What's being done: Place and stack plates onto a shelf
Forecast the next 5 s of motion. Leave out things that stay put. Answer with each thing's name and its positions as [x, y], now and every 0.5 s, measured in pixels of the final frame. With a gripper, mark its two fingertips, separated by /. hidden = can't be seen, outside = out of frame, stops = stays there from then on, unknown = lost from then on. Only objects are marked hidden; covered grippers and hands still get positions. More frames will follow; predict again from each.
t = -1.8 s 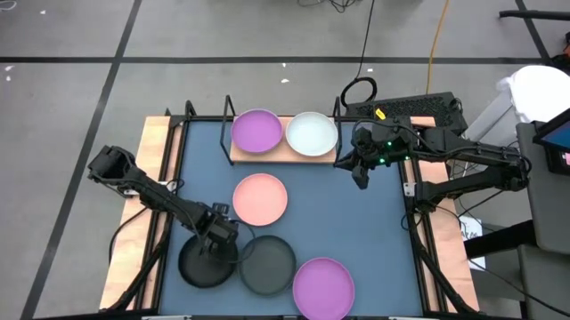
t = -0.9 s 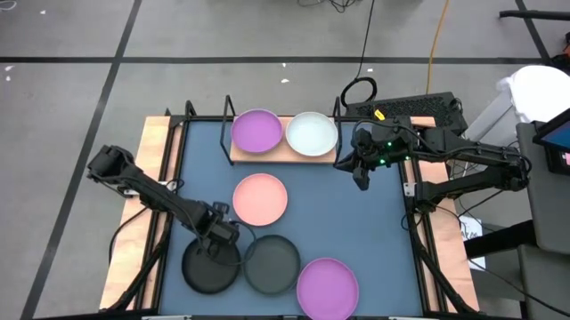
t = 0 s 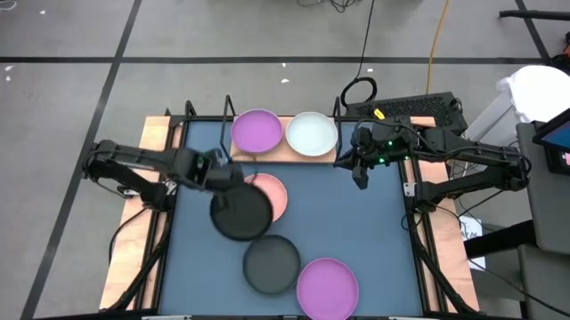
black plate: [241, 212] [261, 157] [268, 115] [258, 94] [257, 87] [257, 103] [257, 119] [257, 126] [257, 128] [257, 132] [257, 133]
robot's left gripper: [233, 182]/[233, 183] [247, 136]/[248, 136] [240, 101]/[241, 101] [235, 80]/[236, 81] [239, 60]/[239, 60] [246, 80]/[246, 80] [247, 99]/[247, 100] [249, 103]/[249, 104] [248, 103]/[249, 104] [249, 103]/[253, 109] [266, 128]/[267, 132]
robot's right gripper: [335, 164]/[336, 161] [335, 159]/[336, 156] [335, 150]/[337, 148] [334, 130]/[336, 129] [333, 118]/[335, 117] stops

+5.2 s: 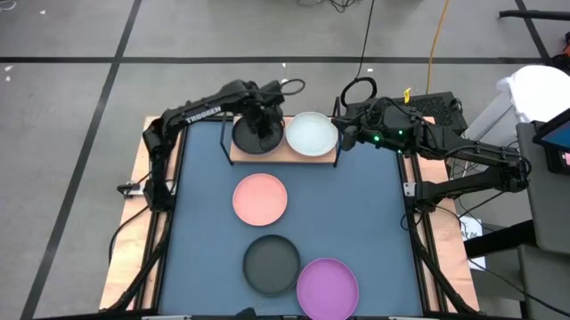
robot's left gripper: [267, 138]/[269, 141] [262, 149]/[264, 152] [266, 139]/[268, 142] [257, 136]/[260, 139] [262, 134]/[264, 136] [257, 138]/[259, 140] [255, 130]/[257, 133] [259, 128]/[261, 131] [264, 122]/[267, 125] [270, 133]/[272, 136] [273, 140]/[275, 143]
robot's right gripper: [333, 119]/[335, 118] [333, 119]/[335, 118] [333, 119]/[335, 118] [333, 119]/[335, 118] [333, 119]/[335, 118] [333, 119]/[335, 118] [336, 121]/[338, 120] [361, 118]/[364, 119] [357, 128]/[357, 128] [355, 134]/[355, 134] [346, 132]/[346, 132]

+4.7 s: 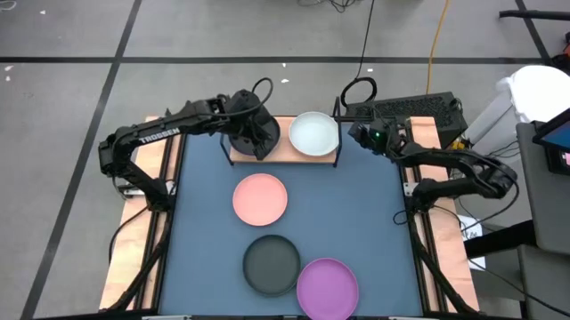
robot's left gripper: [271, 136]/[273, 139] [273, 141]/[275, 145] [274, 143]/[276, 146] [274, 142]/[276, 146] [274, 143]/[276, 146] [264, 172]/[266, 176] [264, 202]/[266, 206] [264, 198]/[267, 202] [266, 183]/[268, 187] [266, 174]/[268, 178] [266, 182]/[268, 186]
robot's right gripper: [352, 131]/[352, 131] [344, 132]/[344, 132] [339, 135]/[339, 135] [338, 136]/[338, 136] [336, 138]/[336, 138] [350, 140]/[350, 140] [348, 152]/[348, 152] [333, 167]/[333, 167] [333, 159]/[333, 159] [336, 153]/[336, 153] [329, 165]/[329, 165]

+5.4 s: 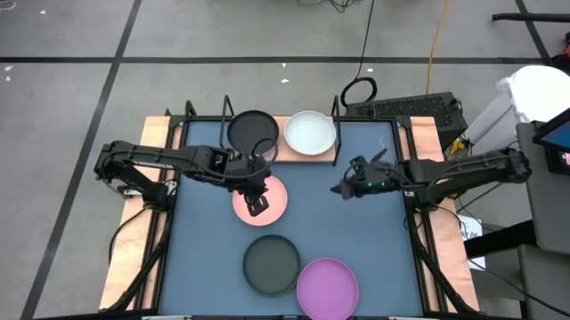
pink plate: [260, 199] [260, 199] [260, 199] [260, 200] [260, 201] [260, 202] [271, 182] [285, 153] [298, 121] [303, 101] [294, 109]
robot's left gripper: [266, 186]/[268, 190] [252, 202]/[254, 207] [224, 219]/[226, 223] [212, 231]/[215, 234] [211, 233]/[214, 236] [212, 232]/[215, 235] [215, 227]/[218, 231] [217, 225]/[220, 228] stops
robot's right gripper: [330, 188]/[330, 188] [331, 206]/[331, 206] [299, 203]/[300, 203] [283, 201]/[288, 202] [282, 201]/[288, 202] [283, 203]/[283, 203] [289, 189]/[290, 189] [312, 159]/[312, 159] [327, 128]/[327, 128] [334, 105]/[334, 105] [320, 114]/[320, 114]

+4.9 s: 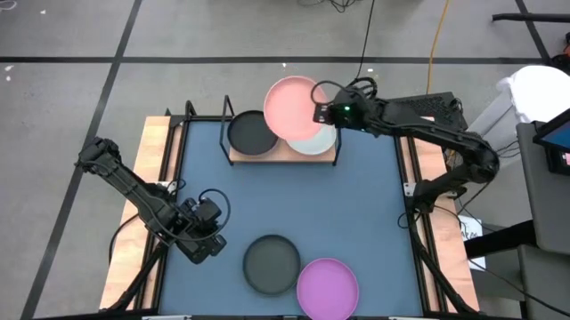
pink plate: [295, 108] [292, 113] [296, 116] [300, 119] [301, 124] [304, 125] [306, 132] [306, 138] stops
robot's left gripper: [218, 224]/[221, 227] [219, 226]/[222, 229] [221, 225]/[224, 229] [227, 215]/[229, 219] [241, 206]/[243, 209] [241, 203]/[244, 207] [242, 199]/[245, 202] [243, 190]/[246, 193] [247, 186]/[249, 189] stops
robot's right gripper: [323, 112]/[323, 112] [319, 115]/[319, 115] [328, 119]/[328, 119] [325, 104]/[325, 104] [323, 108]/[323, 108] [321, 109]/[321, 109] [322, 108]/[324, 106] [320, 115]/[324, 110] [305, 170]/[305, 169] stops

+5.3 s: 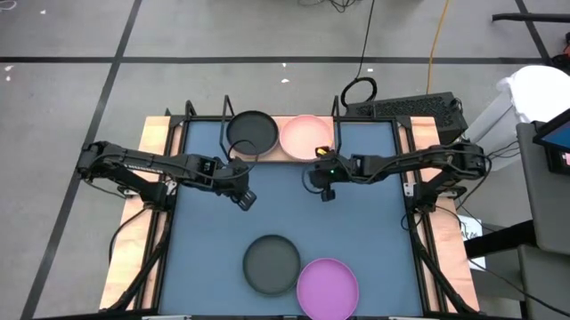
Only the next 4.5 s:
robot's left gripper: [247, 186]/[249, 189] [247, 186]/[249, 189] [247, 186]/[249, 189] [246, 180]/[249, 183] [255, 184]/[257, 187] [253, 197]/[255, 200] [248, 217]/[251, 220] [244, 228]/[250, 232] [243, 235]/[253, 240] [239, 240]/[252, 245]
robot's right gripper: [307, 173]/[307, 173] [309, 162]/[309, 162] [314, 155]/[314, 155] [309, 156]/[309, 156] [308, 167]/[308, 167] [315, 197]/[315, 197] [323, 220]/[323, 220] [330, 236]/[330, 236] [338, 248]/[338, 247] [343, 259]/[344, 258]

